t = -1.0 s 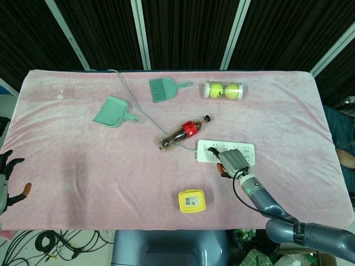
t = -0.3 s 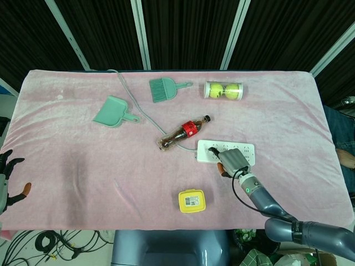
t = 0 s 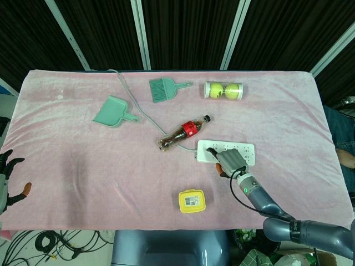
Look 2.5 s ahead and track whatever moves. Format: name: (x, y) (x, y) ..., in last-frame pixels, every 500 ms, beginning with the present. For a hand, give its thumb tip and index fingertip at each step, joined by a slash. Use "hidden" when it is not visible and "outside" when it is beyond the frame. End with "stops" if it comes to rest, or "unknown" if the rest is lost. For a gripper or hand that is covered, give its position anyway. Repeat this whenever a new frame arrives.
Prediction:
right robot hand: (217, 163)/(207, 150) (216, 163)/(206, 150) (217, 164)/(206, 150) (217, 163)/(206, 150) (228, 153)/(220, 132) (261, 163)/(259, 132)

